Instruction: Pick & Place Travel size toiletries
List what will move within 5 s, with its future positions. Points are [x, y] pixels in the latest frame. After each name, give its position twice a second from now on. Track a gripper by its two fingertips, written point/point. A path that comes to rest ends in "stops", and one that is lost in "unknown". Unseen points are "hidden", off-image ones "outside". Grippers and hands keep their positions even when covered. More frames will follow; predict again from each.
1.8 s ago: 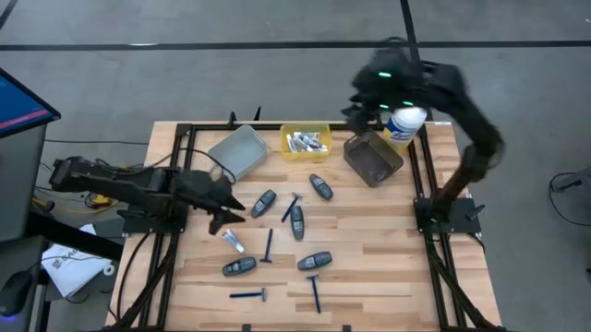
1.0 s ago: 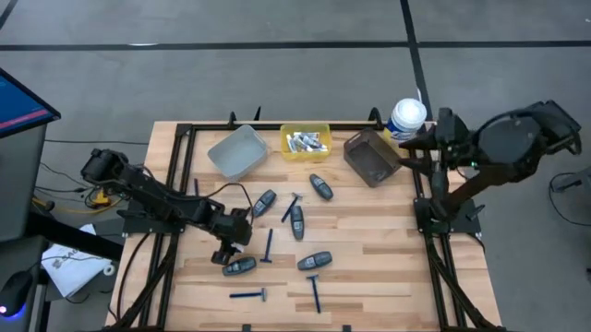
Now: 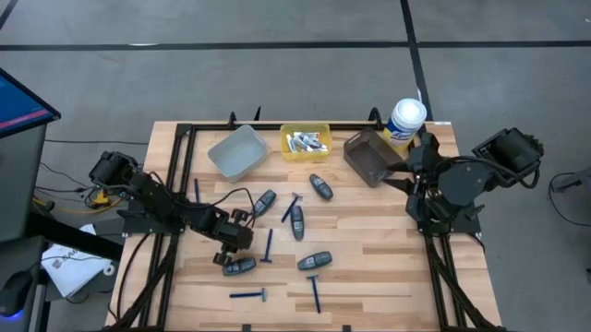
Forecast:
small toothpaste tube: hidden hidden hidden [293, 133] [299, 137] [299, 141] stops
robot's left gripper: [243, 242]/[242, 246] [251, 222]/[251, 226] [274, 143]/[276, 147] [302, 127]/[304, 131] [301, 133]/[302, 137] [292, 123]/[299, 136] [229, 154]/[243, 161] [209, 188]/[223, 192] [199, 193]/[212, 194] [195, 189]/[205, 190] [193, 196]/[203, 197]

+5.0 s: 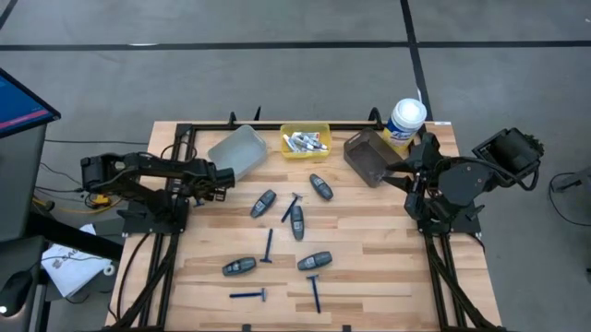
blue disposable razor: [197, 193] [200, 193] [207, 197] [218, 197] [231, 177] [246, 153] [264, 147] [275, 144] [279, 143] [282, 146] [287, 147]
robot's left gripper: [193, 196]/[203, 197] [200, 200]/[205, 200] [208, 201]/[209, 201] [218, 205]/[219, 205] [248, 184]/[248, 184] [251, 151]/[251, 151] [267, 149]/[267, 150] [281, 146]/[281, 147] [281, 147]/[281, 148] [285, 149]/[284, 149] [289, 149]/[289, 149]
robot's right gripper: [383, 179]/[386, 169] [383, 178]/[386, 169] [383, 178]/[386, 169] [381, 179]/[383, 169] [360, 156]/[364, 147] [310, 144]/[318, 133] [274, 143]/[278, 133] [273, 140]/[278, 130] [276, 136]/[281, 126] [276, 137]/[279, 128] [278, 134]/[278, 133]

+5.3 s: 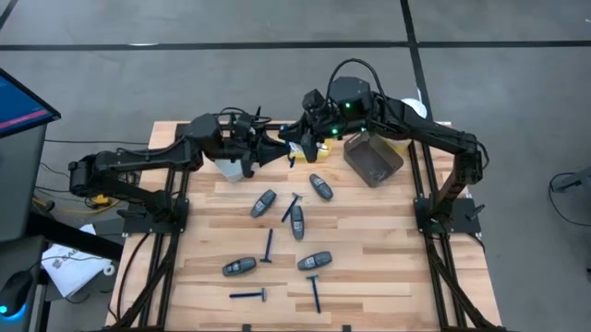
blue disposable razor: [287, 147] [328, 135] [371, 144] [373, 158] stops
robot's left gripper: [290, 148]/[289, 151] [287, 156]/[288, 165] [283, 161]/[285, 171] [277, 171]/[281, 181] [261, 164]/[263, 174] [233, 164]/[234, 170] stops
robot's right gripper: [280, 133]/[280, 132] [325, 119]/[326, 118] [366, 138]/[366, 138] [364, 152]/[368, 149] [332, 156]/[341, 148] [292, 189]/[297, 179] [291, 198]/[295, 187] [293, 197]/[297, 186] [294, 197]/[297, 190] [280, 211]/[280, 199] [280, 223]/[279, 211]

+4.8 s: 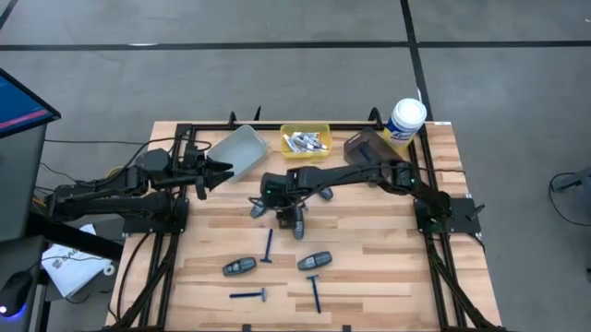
blue disposable razor: [291, 211] [292, 212] [294, 206] [304, 176] [330, 143] [366, 144] [363, 158] [362, 165] stops
robot's right gripper: [278, 217]/[277, 205] [283, 222]/[283, 213] [284, 212]/[284, 211] [288, 180]/[288, 179] [327, 125]/[327, 124] [360, 140]/[360, 140] [357, 156]/[357, 155] [351, 152]/[362, 145] [321, 221]/[332, 215] [303, 285]/[315, 277] [304, 298]/[315, 290]

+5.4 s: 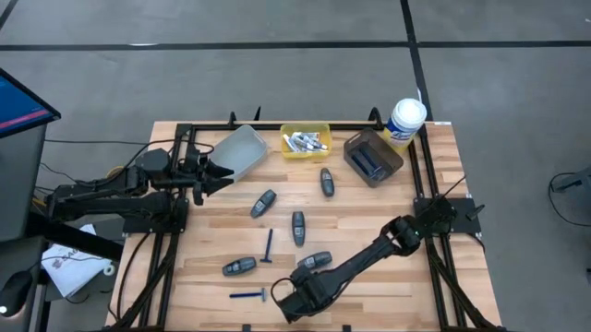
blue disposable razor: hidden hidden hidden hidden [306, 175] [291, 182] [291, 182] [291, 182] [291, 182] [297, 171] [306, 159]
robot's right gripper: [307, 301]/[318, 294] [313, 299]/[319, 295] [318, 298]/[318, 298] [329, 264]/[329, 264] [347, 174]/[347, 174] [357, 164]/[357, 164] [317, 169]/[323, 163] [292, 179]/[298, 168] [294, 189]/[299, 180] [298, 188]/[299, 187] [306, 164]/[307, 163]

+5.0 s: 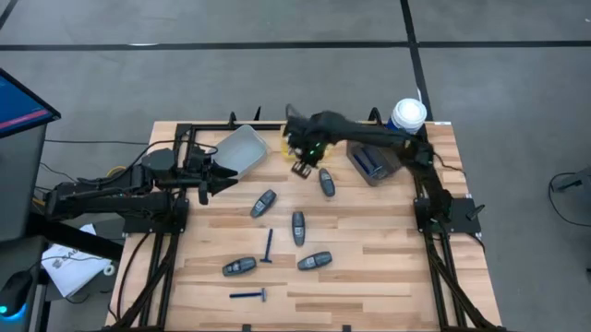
blue disposable razor: [306, 159] [362, 150] [380, 157] [378, 160] [378, 160] [378, 160] hidden hidden hidden hidden hidden
small dark gray bottle: [263, 203] [263, 203] [263, 203] [263, 203] [263, 203] [263, 203] [263, 203] [263, 200] [260, 187] [257, 173] [255, 165]
robot's left gripper: [237, 173]/[237, 180] [237, 173]/[237, 180] [236, 164]/[237, 170] [235, 161]/[237, 167] [239, 165]/[242, 173] [256, 184]/[260, 196] [268, 186]/[275, 200] [265, 192]/[272, 205] [265, 197]/[271, 207] [268, 193]/[274, 202] [243, 136]/[251, 143]
robot's right gripper: [306, 164]/[307, 163] [363, 146]/[364, 145] [377, 158]/[378, 157] [378, 159]/[380, 157] [366, 151]/[372, 146] [359, 140]/[370, 134] [360, 154]/[370, 148] [353, 165]/[362, 158] [352, 168]/[360, 162] [352, 167]/[359, 161] [348, 164]/[355, 159]

